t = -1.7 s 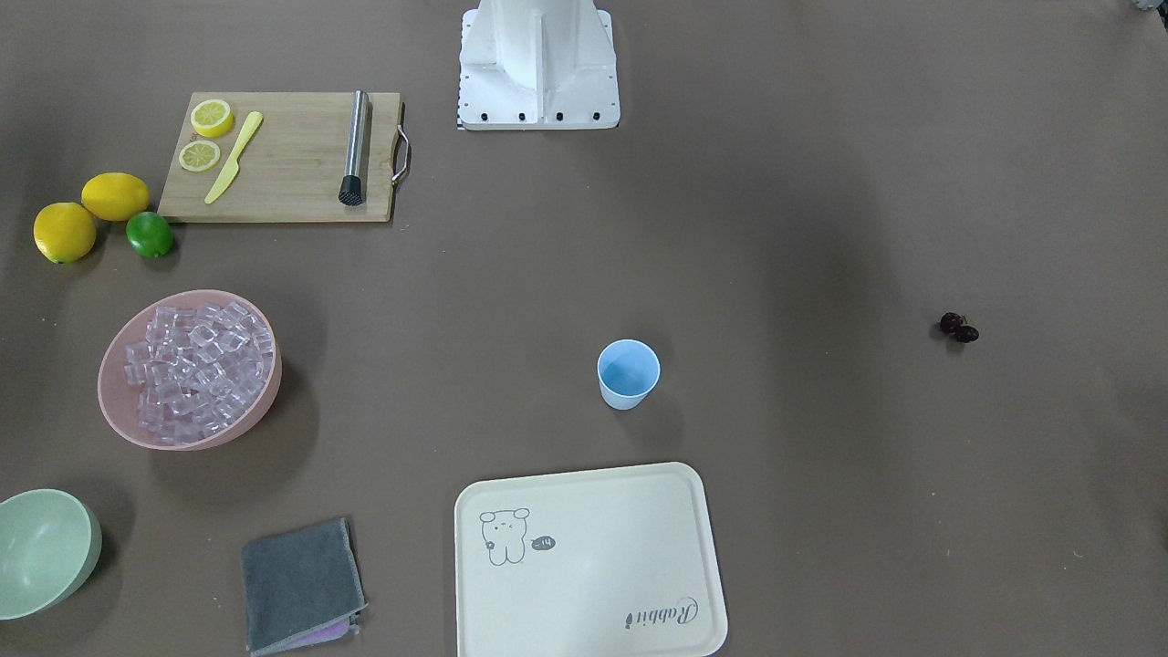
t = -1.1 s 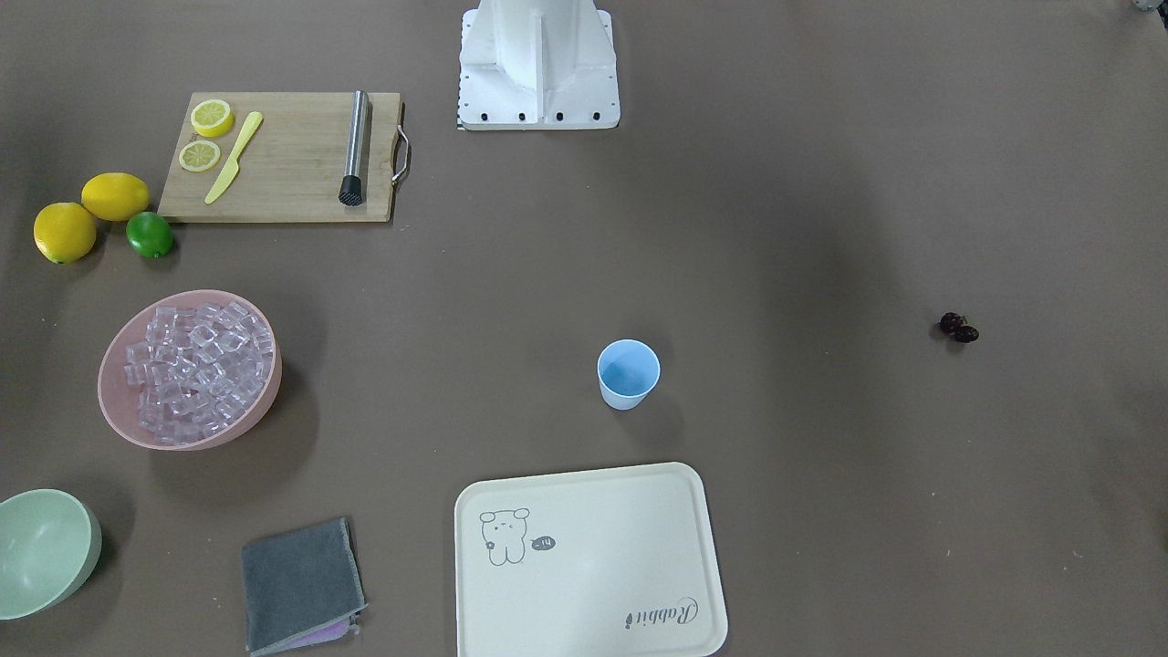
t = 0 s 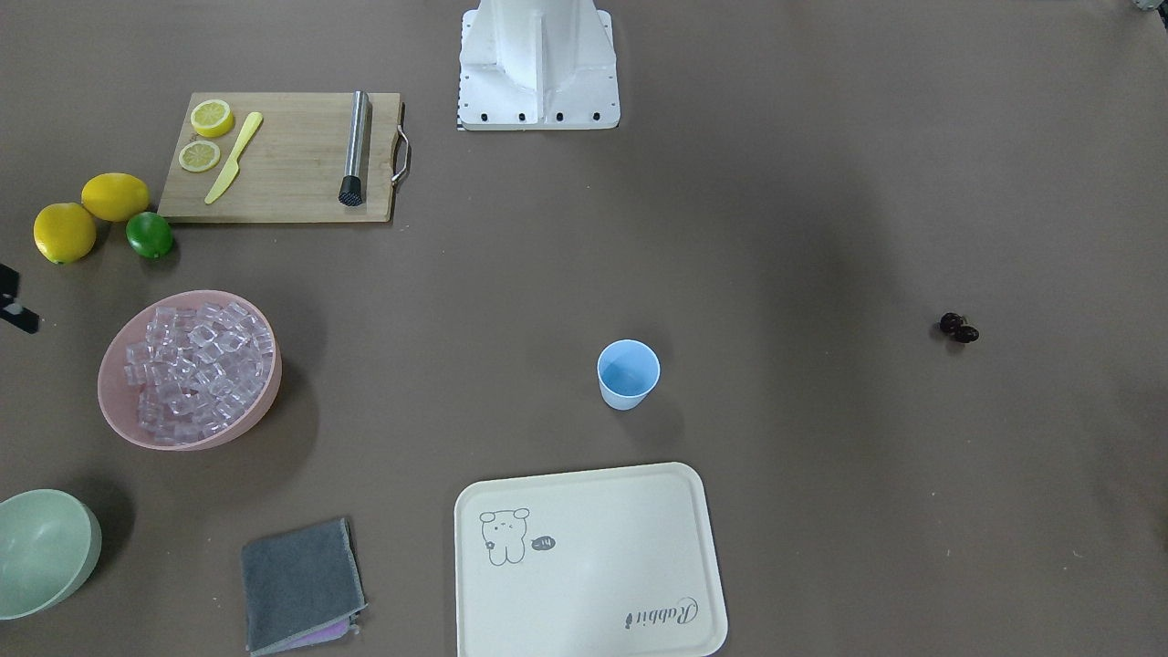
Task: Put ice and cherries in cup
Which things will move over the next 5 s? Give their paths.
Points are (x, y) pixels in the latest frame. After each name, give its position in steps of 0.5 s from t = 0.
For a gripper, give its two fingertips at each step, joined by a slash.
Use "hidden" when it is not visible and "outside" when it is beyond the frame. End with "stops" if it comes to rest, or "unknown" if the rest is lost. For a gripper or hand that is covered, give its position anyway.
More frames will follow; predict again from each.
robot's right gripper: (33, 328)/outside (203, 338)/(130, 375) (236, 344)/(166, 377) (244, 344)/(176, 377) (244, 344)/(176, 376) (236, 349)/(184, 374) (229, 353)/(195, 369) (230, 350)/(196, 367) (226, 345)/(192, 362) (329, 325)/(292, 339) (522, 333)/(485, 340)

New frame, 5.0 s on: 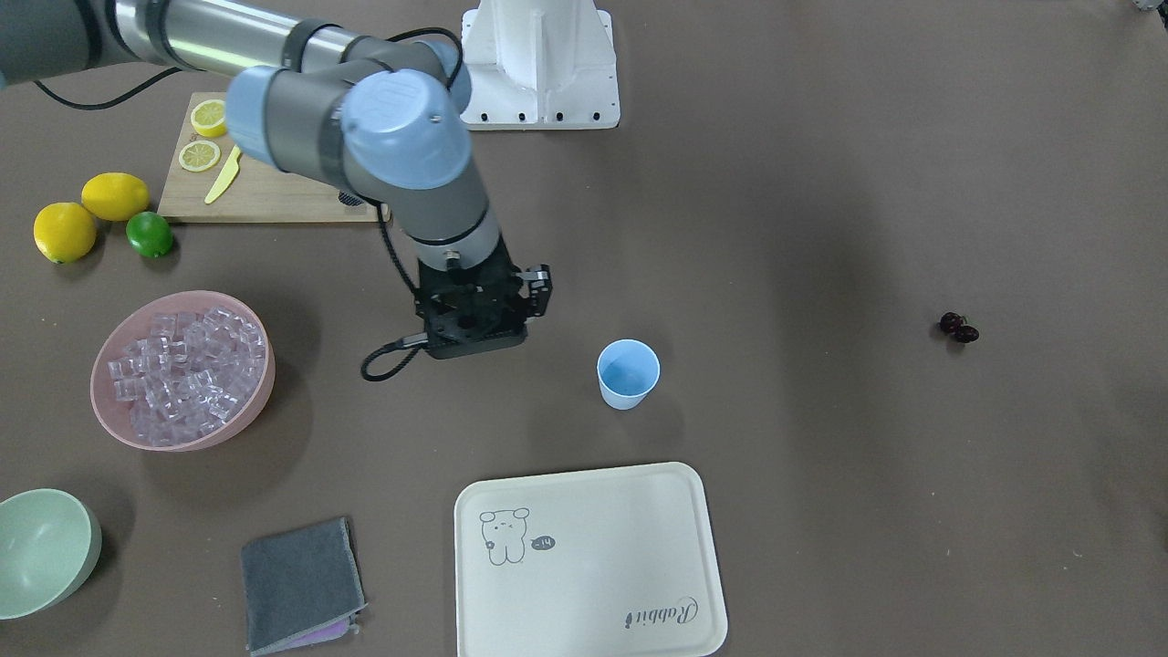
clear ice cube: hidden hidden (622, 354) (626, 357) (632, 361) (637, 365) (627, 380) stops
robot's right gripper: (519, 333)/(482, 340) (614, 355)/(577, 359) (639, 354)/(603, 358) (643, 362)/(608, 366) (648, 368)/(613, 373) (658, 369)/(623, 374) (671, 367)/(608, 375) (613, 355)/(545, 365) (396, 353)/(328, 372) (255, 345)/(185, 372) (226, 367)/(156, 395)

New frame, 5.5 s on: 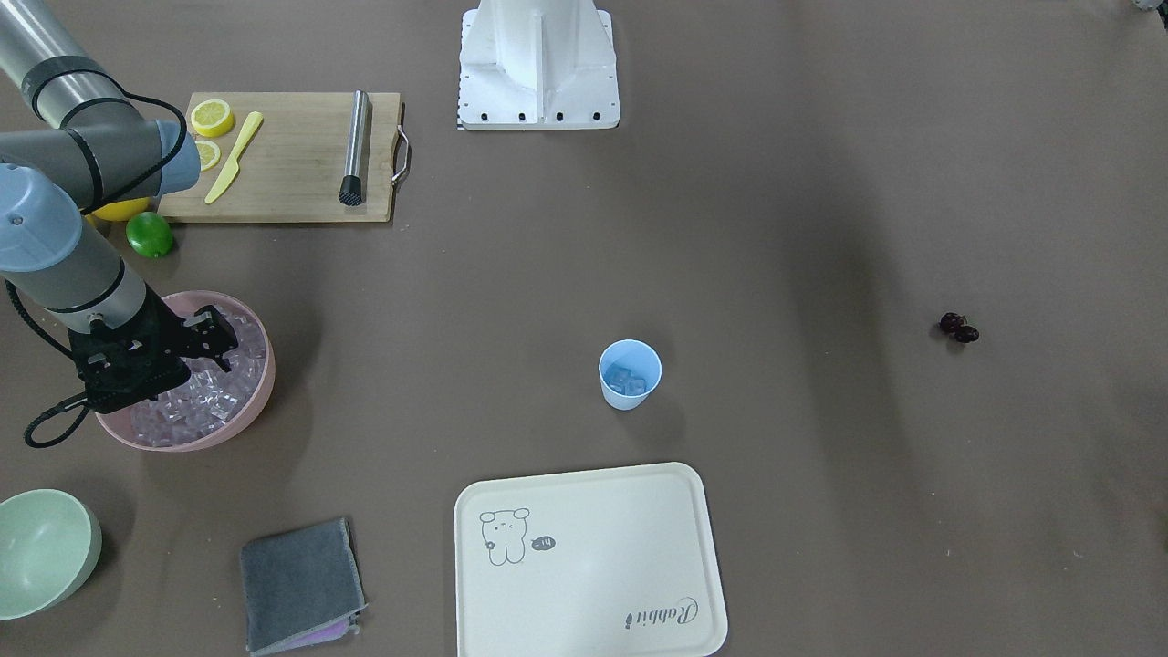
clear ice cube: (203, 378) (204, 376) (206, 374) (208, 372) (213, 370) hidden hidden (622, 356) (627, 359) (631, 364) (627, 369)
robot's right gripper: (228, 369)/(161, 396) (231, 371)/(183, 390) (224, 374)/(192, 386) (227, 368)/(199, 380) (231, 356)/(201, 369) (397, 357)/(366, 365) (575, 367)/(545, 370) (635, 358)/(606, 361) (645, 365)/(617, 369) (651, 367)/(619, 372) (667, 359)/(610, 369)

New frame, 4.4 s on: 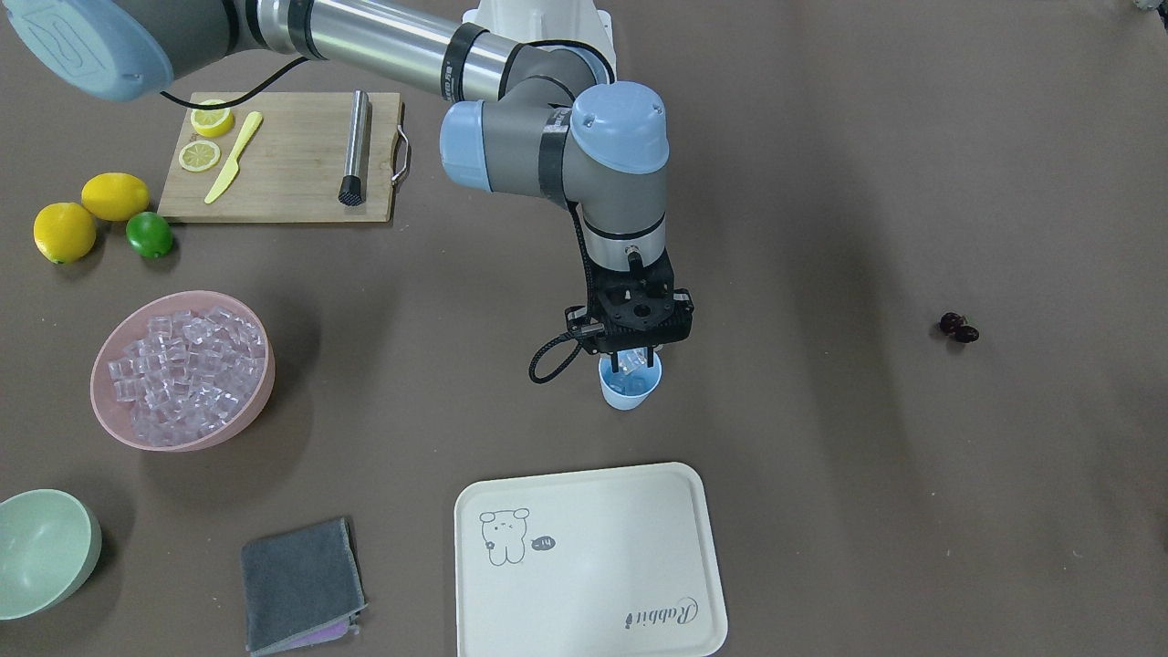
robot's left gripper: outside outside outside outside/(1106, 361) (1106, 375)/(1040, 348) (1081, 375)/(1016, 345) (1070, 373)/(1006, 345) (1043, 367)/(981, 341) (1007, 345)/(950, 321) (984, 342)/(943, 324) (966, 339)/(943, 329)
robot's right gripper: (650, 366)/(620, 371) (667, 360)/(610, 370) (581, 352)/(521, 365) (302, 302)/(238, 328) (9, 240)/outside outside outside outside outside outside outside

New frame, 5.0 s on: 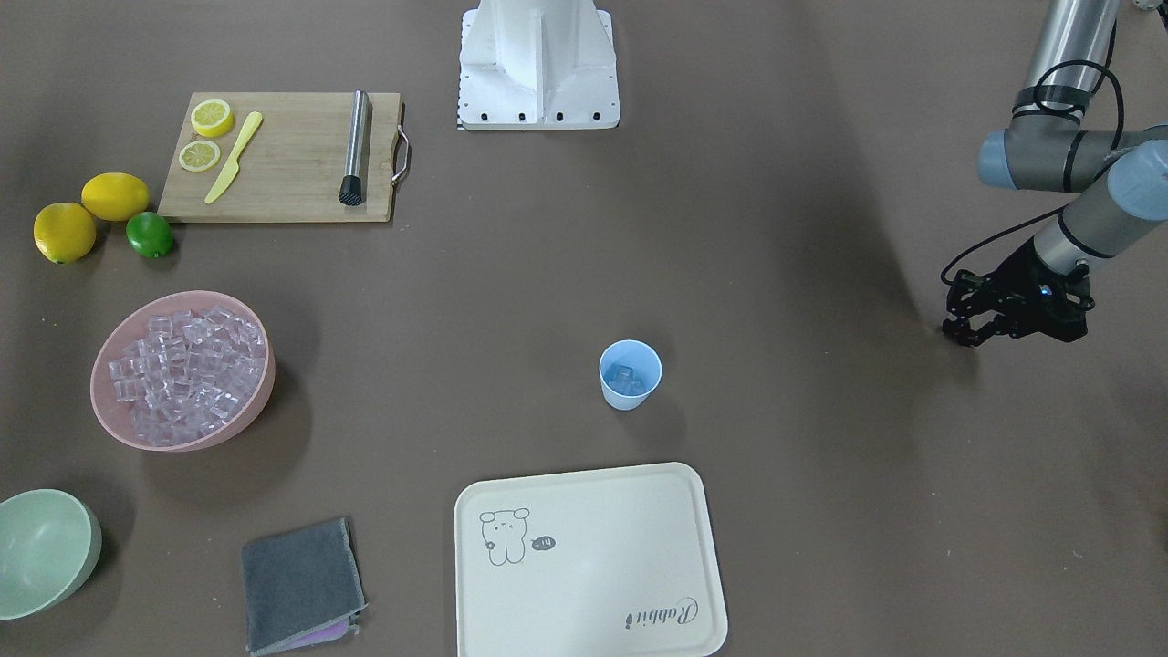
pair of dark cherries: (958, 332) (875, 355) (794, 370) (718, 369) (642, 369) (629, 372) stops
robot's left gripper: (967, 339)/(944, 329) (922, 351)/(898, 340) (764, 382)/(742, 372) (642, 370)/(619, 361) (638, 374)/(617, 365) (655, 375)/(604, 353) (787, 403)/(721, 381) (1120, 384)/(1053, 366) outside outside outside

